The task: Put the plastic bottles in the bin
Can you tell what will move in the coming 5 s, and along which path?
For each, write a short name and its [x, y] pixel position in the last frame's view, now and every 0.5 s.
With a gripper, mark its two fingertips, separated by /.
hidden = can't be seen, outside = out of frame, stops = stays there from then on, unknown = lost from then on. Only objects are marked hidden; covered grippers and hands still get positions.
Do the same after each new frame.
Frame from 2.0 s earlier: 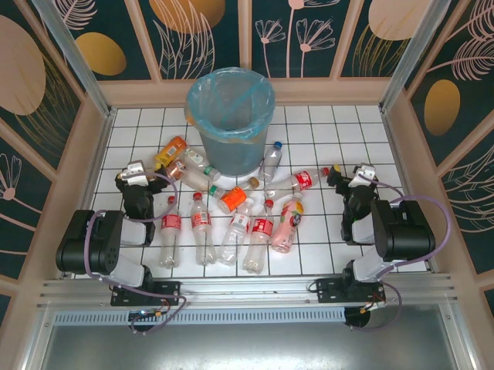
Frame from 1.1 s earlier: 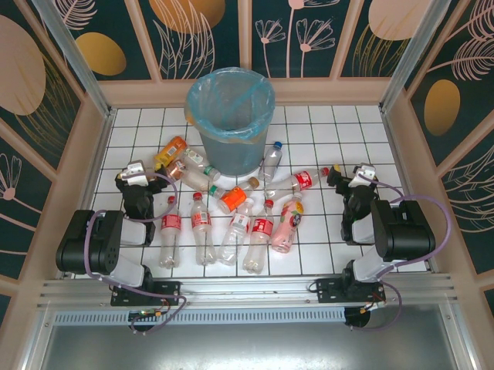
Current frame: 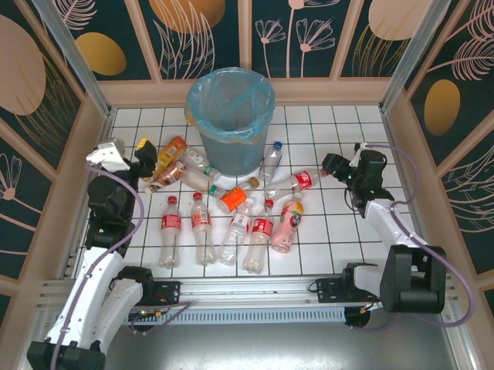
clear cola bottle with red label: [296, 183] [296, 183] [296, 183] [296, 183] [296, 183] [295, 181] [297, 179] [299, 176] [303, 167] [313, 153] [302, 121]
robot's left gripper: [123, 141]/[144, 137] [202, 132]/[223, 140] [272, 148]/[289, 160] [281, 166]/[297, 175] [284, 165]/[300, 173] [283, 167]/[300, 176] [283, 167]/[299, 176] [282, 168]/[299, 176] [282, 164]/[299, 173] [279, 148]/[298, 157] [255, 118]/[279, 129]
robot's right gripper: [328, 158]/[344, 166] [339, 159]/[349, 170] [334, 166]/[340, 177] [322, 169]/[328, 180] [319, 167]/[323, 177] [318, 167]/[321, 174] [321, 167]/[323, 171] [328, 162]/[329, 165] [334, 152]/[335, 155] [345, 135]/[348, 138] [341, 87]/[346, 88]

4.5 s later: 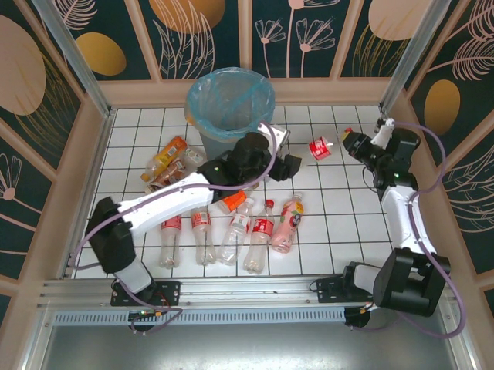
clear cola bottle with red label: [313, 153] [302, 121] [292, 89] [267, 88] [239, 94] [236, 111] [233, 128] stops
robot's left gripper: [280, 148]/[298, 158] [256, 118]/[280, 129] [218, 111]/[246, 119] [207, 115]/[236, 122] [196, 127]/[224, 132] [193, 141]/[220, 144] [188, 140]/[215, 143] [222, 133]/[247, 142] [273, 163]/[290, 174] [276, 189]/[292, 199] [278, 190]/[294, 199]
robot's right gripper: [345, 136]/[348, 138] [342, 87]/[346, 89] [316, 59]/[322, 60] [290, 49]/[295, 49] [250, 68]/[255, 66] [223, 104]/[227, 103] [221, 101]/[226, 99] [263, 102]/[273, 100] [311, 172]/[324, 176] [300, 187]/[312, 194] [295, 192]/[304, 199]

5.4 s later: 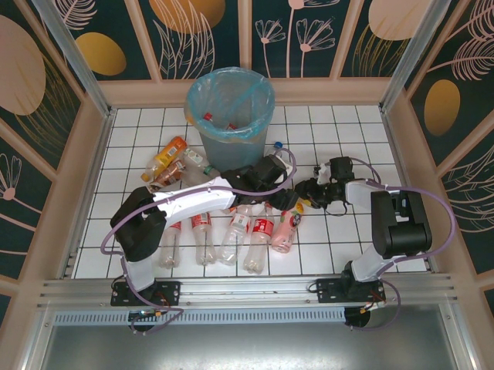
pink fruit-label bottle: [288, 224] [292, 221] [303, 194] [293, 143] [274, 94] [253, 91] [234, 118] hidden hidden hidden hidden
robot's left gripper: [278, 189]/[293, 198] [277, 185]/[293, 195] [277, 161]/[295, 171] [266, 121]/[287, 131] [227, 102]/[252, 110] [194, 110]/[221, 115] [198, 119]/[224, 124] [199, 120]/[227, 125] [208, 122]/[234, 128] [247, 125]/[268, 134] [273, 171]/[289, 184]
robot's right gripper: [293, 194]/[299, 199] [295, 193]/[299, 197] [311, 162]/[315, 164] [314, 107]/[321, 108] [287, 49]/[296, 48] [245, 52]/[253, 50] [222, 98]/[227, 95] [214, 109]/[227, 100] [217, 93]/[232, 85] [282, 101]/[298, 100] [286, 185]/[296, 190]

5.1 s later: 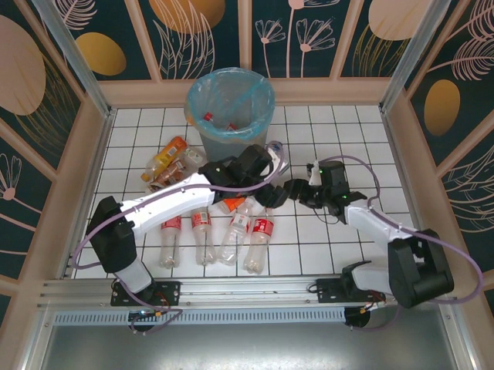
clear cola bottle with red label: [260, 238] [260, 239] [259, 240] [259, 240] [261, 240] [264, 238] [268, 229] [265, 153] [249, 88] [230, 113] [228, 126]
robot's left gripper: [269, 182]/[284, 195] [258, 200]/[273, 213] [257, 200]/[272, 213] [258, 197]/[273, 210] [259, 192]/[274, 205] [257, 191]/[273, 205] [258, 178]/[275, 192] [224, 100]/[250, 108] [199, 95]/[228, 100] [198, 105]/[227, 110] [198, 119]/[223, 122]
robot's right gripper: [283, 189]/[293, 194] [269, 199]/[278, 204] [265, 200]/[273, 205] [264, 202]/[269, 205] [264, 202]/[270, 205] [261, 201]/[268, 205] [267, 193]/[272, 195] [276, 108]/[283, 108] [260, 30]/[269, 28] [224, 79]/[231, 76] [218, 98]/[228, 93]

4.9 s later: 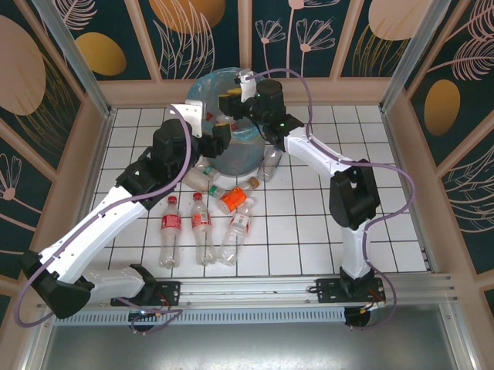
clear water bottle with white cap: [236, 233] [236, 233] [236, 233] [236, 233] [236, 233] [236, 233] [236, 233] [236, 233] [236, 233] [240, 234] [246, 226]
robot's left gripper: [200, 121]/[225, 124] [199, 119]/[224, 122] [201, 117]/[226, 124] [220, 162]/[235, 174] [233, 195]/[244, 210] [230, 203]/[240, 220] [229, 207]/[240, 223] [229, 207]/[240, 224] [229, 206]/[240, 222] [231, 203]/[241, 219] [235, 195]/[246, 212]
robot's right gripper: [219, 97]/[228, 93] [216, 100]/[224, 96] [216, 71]/[227, 67] [259, 134]/[269, 132] [267, 198]/[276, 200] [254, 205]/[262, 208] [248, 200]/[256, 205] [245, 200]/[252, 204] [245, 200]/[251, 204] [247, 201]/[251, 204] [258, 194]/[261, 195]

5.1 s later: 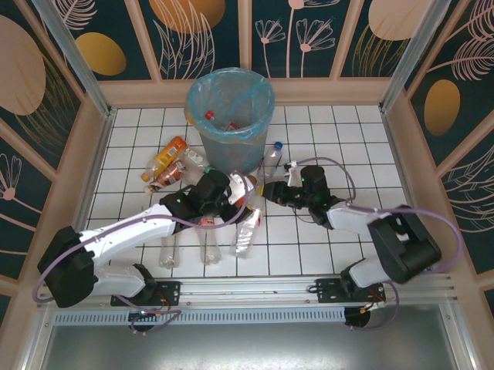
clear water bottle with white cap: [248, 224] [262, 187] [265, 141] [247, 106] [228, 105] [224, 121] [224, 126] hidden hidden hidden hidden
small orange-label bottle with gold cap: [237, 197] [239, 197] [240, 198] [242, 198] [244, 199] [248, 201] stops
robot's left gripper: [237, 190]/[249, 207] [229, 138]/[250, 153] [201, 93]/[232, 99] [190, 91]/[221, 95] [176, 105]/[207, 107] [171, 114]/[201, 115] [171, 115]/[201, 116] [171, 117]/[201, 118] [163, 127]/[194, 128] [180, 179]/[204, 179] [170, 208]/[190, 202]
robot's right gripper: [260, 190]/[263, 191] [278, 154]/[282, 153] [289, 104]/[295, 102] [272, 54]/[278, 54] [232, 72]/[238, 70] [211, 100]/[215, 97] [213, 108]/[217, 104] [210, 112]/[219, 103] [213, 80]/[228, 71] [206, 140]/[221, 133] [194, 185]/[208, 181]

